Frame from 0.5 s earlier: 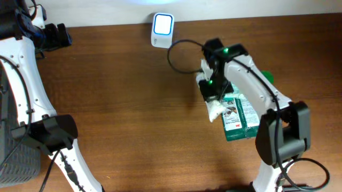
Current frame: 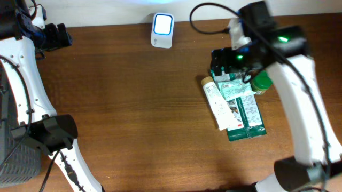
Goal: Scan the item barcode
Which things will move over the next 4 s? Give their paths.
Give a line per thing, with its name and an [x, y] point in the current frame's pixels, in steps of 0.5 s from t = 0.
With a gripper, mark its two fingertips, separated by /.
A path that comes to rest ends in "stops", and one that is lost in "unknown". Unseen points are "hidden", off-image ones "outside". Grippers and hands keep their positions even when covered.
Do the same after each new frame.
robot's left gripper: [40, 49]/[68, 41] [40, 49]/[68, 41] [40, 49]/[68, 41] [40, 50]/[68, 41] [40, 50]/[68, 41] [57, 76]/[91, 72] [72, 124]/[103, 120] [76, 127]/[107, 124] [76, 127]/[107, 124]
robot's right gripper: [213, 67]/[241, 62] [266, 65]/[308, 65] [251, 102]/[281, 101] [237, 115]/[263, 112] stops

